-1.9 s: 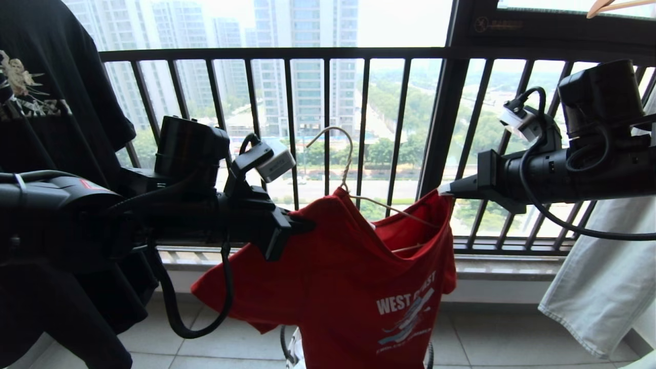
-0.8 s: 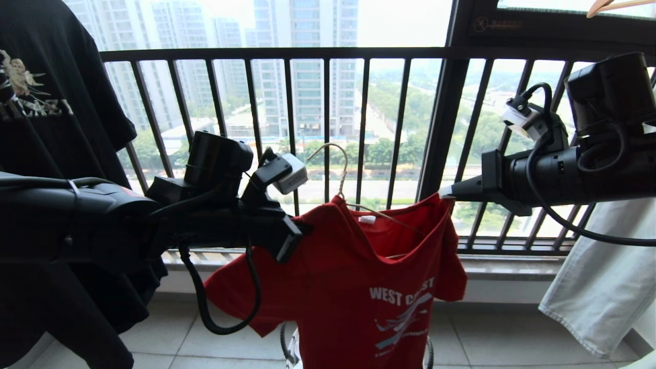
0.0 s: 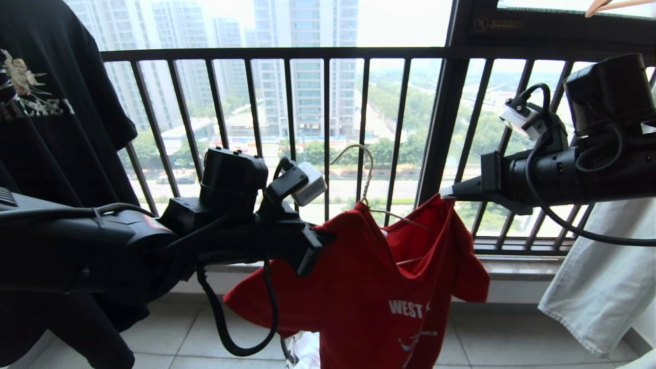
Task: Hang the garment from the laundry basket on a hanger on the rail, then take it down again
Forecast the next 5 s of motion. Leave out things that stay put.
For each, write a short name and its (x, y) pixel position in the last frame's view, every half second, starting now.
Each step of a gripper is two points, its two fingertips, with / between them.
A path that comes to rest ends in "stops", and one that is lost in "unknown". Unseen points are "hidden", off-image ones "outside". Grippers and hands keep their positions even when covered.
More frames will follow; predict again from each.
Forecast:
red printed T-shirt: (372, 290) (361, 283) (363, 281) (365, 285) (373, 293) (379, 305) (381, 310) (380, 305) (375, 294) stops
white wire hanger: (364, 222) (351, 206) (347, 204) (350, 209) (364, 221) (376, 242) (384, 254) (381, 247) (375, 226) (376, 226) (375, 231)
robot's left gripper: (334, 230)/(337, 233) (321, 216)/(324, 219) (311, 211)/(314, 214) (319, 217)/(321, 220) (334, 232)/(337, 236) (349, 257)/(351, 261) (358, 274)/(361, 279) (351, 255)/(353, 259) (350, 233)/(352, 236) (350, 242)/(352, 245) (348, 247)/(350, 250)
robot's right gripper: (445, 193)/(446, 194) (469, 192)/(469, 192) (477, 197)/(478, 197) (474, 202)/(475, 202) (474, 202)/(475, 202) (475, 203)/(476, 204) (476, 214)/(477, 214) (456, 201)/(457, 201) (446, 189)/(447, 188) (453, 178)/(453, 177) (453, 170)/(454, 170)

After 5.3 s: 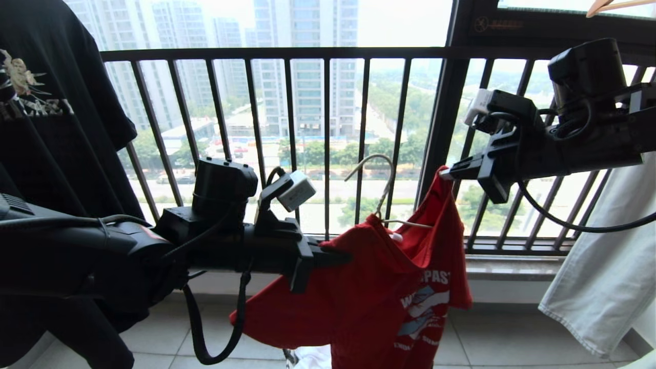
red printed T-shirt: (371, 290) (365, 279) (372, 270) (377, 262) (381, 254) (380, 239) (376, 235) (372, 231) (367, 219) (361, 215) (358, 233)
white wire hanger: (374, 234) (366, 219) (370, 205) (376, 189) (381, 171) (381, 146) (378, 138) (374, 131) (367, 121) (360, 118) (360, 132)
robot's left gripper: (350, 252)/(352, 255) (344, 235)/(346, 238) (350, 226)/(353, 228) (359, 209)/(362, 211) (365, 196)/(368, 197) (365, 179)/(368, 181) (364, 171)/(368, 172) (360, 164)/(364, 165) (352, 154)/(355, 155) (341, 151)/(344, 151) (338, 170)/(340, 171)
robot's right gripper: (444, 172)/(444, 171) (431, 171)/(431, 170) (422, 166)/(423, 165) (412, 148)/(413, 147) (384, 141)/(385, 140) (374, 122)/(375, 121) (371, 122)/(376, 117) (365, 143)/(389, 115) (369, 156)/(403, 115) (408, 153)/(429, 126) (453, 128)/(454, 127)

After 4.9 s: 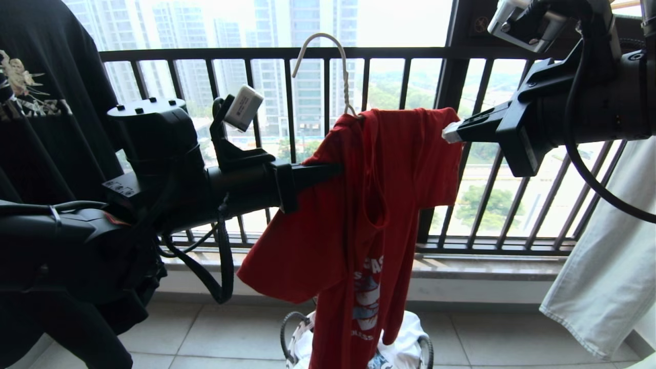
red printed T-shirt: (357, 228) (362, 249) (362, 263) (360, 271) (358, 271) (364, 269) (367, 264) (362, 265) (350, 267) (348, 266) (368, 277)
white wire hanger: (360, 126) (360, 148) (358, 165) (356, 176) (346, 171) (336, 167) (328, 160) (323, 159) (317, 158) (317, 160) (319, 174)
robot's left gripper: (338, 164)/(341, 164) (334, 185)/(335, 186) (325, 205)/(325, 207) (320, 213)/(319, 215) (300, 218)/(298, 220) (286, 215)/(284, 218) (278, 210)/(275, 214) (269, 207)/(266, 211) (261, 202)/(258, 207) (260, 191)/(257, 195) (260, 189)/(257, 192)
robot's right gripper: (447, 133)/(448, 132) (463, 121)/(464, 120) (437, 167)/(448, 130) (413, 205)/(421, 142) (386, 231)/(390, 152) (367, 227)/(374, 146) (338, 219)/(353, 144) (339, 227)/(353, 152) (340, 240)/(354, 165) (342, 223)/(352, 177) (345, 205)/(348, 193)

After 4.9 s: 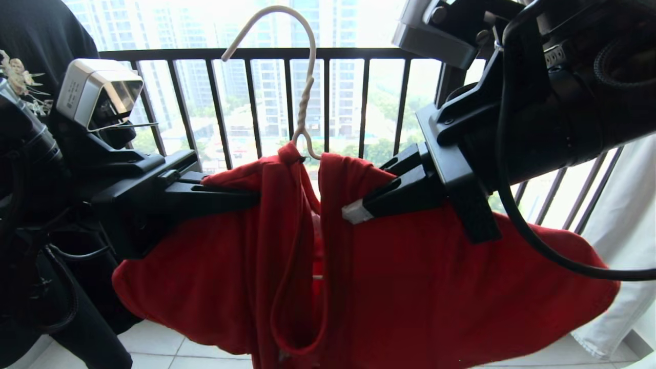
red printed T-shirt: (369, 277) (365, 279) (384, 281) (413, 278) (435, 263) (459, 246) (491, 247) (506, 250) (523, 257) (540, 265) (545, 268)
white wire hanger: (320, 174) (319, 174) (330, 189) (348, 186) (380, 164) (420, 139) (453, 138) (473, 140) (505, 156) (537, 171) (552, 177)
robot's left gripper: (260, 189)/(258, 193) (260, 188)/(257, 192) (266, 174)/(244, 208) (215, 133)/(199, 156) (200, 115)/(199, 116) (195, 75)/(194, 75) (195, 65)/(194, 63) (221, 82)/(221, 80) (254, 154)/(255, 154) (217, 177)/(219, 177) (201, 157)/(203, 158)
robot's right gripper: (345, 206)/(348, 194) (346, 204)/(348, 192) (347, 202)/(350, 191) (373, 187)/(374, 184) (399, 168)/(400, 165) (438, 132)/(440, 131) (478, 133)/(480, 132) (494, 135)/(496, 134) (518, 144)/(521, 143) (561, 178)/(564, 177) (590, 196)/(593, 194)

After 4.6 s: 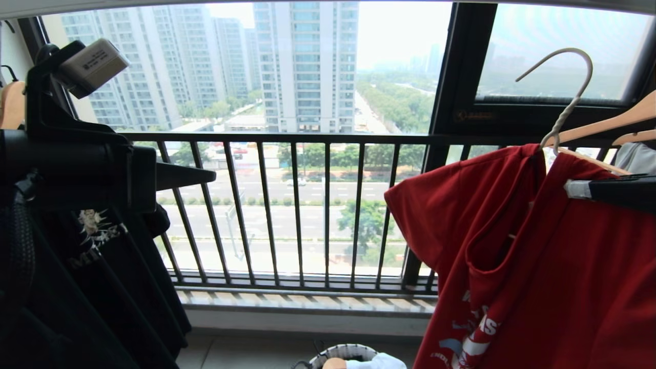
red printed T-shirt: (543, 266) (545, 268) (547, 270) (548, 272) (544, 269) (526, 265) (501, 262) (478, 254) (457, 245) (450, 241) (451, 239)
white wire hanger: (543, 174) (554, 178) (566, 182) (574, 184) (568, 180) (537, 171) (495, 162) (463, 148) (436, 136) (426, 132) (426, 132)
robot's left gripper: (213, 172)/(215, 173) (199, 156)/(200, 156) (191, 152)/(192, 153) (186, 149)/(187, 149) (183, 149)/(185, 149) (182, 150)/(183, 150) (180, 150)/(182, 151) (173, 147)/(175, 147) (168, 143)/(170, 144) (159, 139)/(160, 139) (154, 136)/(155, 137)
robot's right gripper: (567, 185)/(570, 184) (593, 197)/(596, 195) (600, 201)/(603, 200) (609, 201)/(612, 200) (607, 193)/(609, 192) (561, 190)/(564, 188) (515, 176)/(518, 174) (479, 160)/(482, 159) (445, 147)/(448, 146) (441, 137)/(444, 137) (435, 139)/(438, 138)

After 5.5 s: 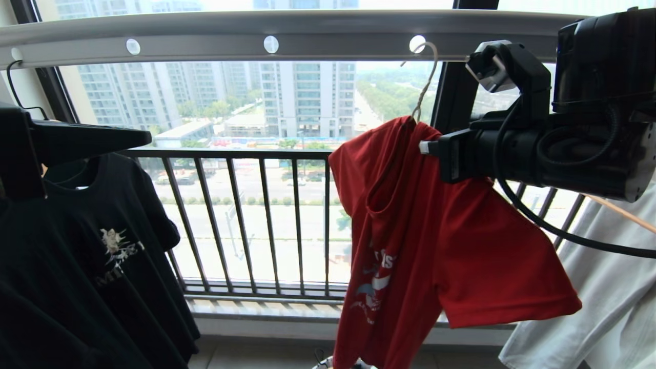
red printed T-shirt: (439, 243) (439, 247) (439, 251) (438, 254) (425, 247) (427, 244) (430, 246) (433, 249) (435, 251) (433, 252) (424, 248)
robot's left gripper: (149, 134)/(150, 134) (146, 133)/(148, 133) (155, 140)/(157, 140) (148, 177)/(149, 178) (50, 316)/(50, 317) outside outside outside outside stops
robot's right gripper: (426, 145)/(429, 144) (418, 146)/(447, 138) (456, 140)/(499, 129) (605, 110)/(606, 110) outside outside outside outside outside outside outside

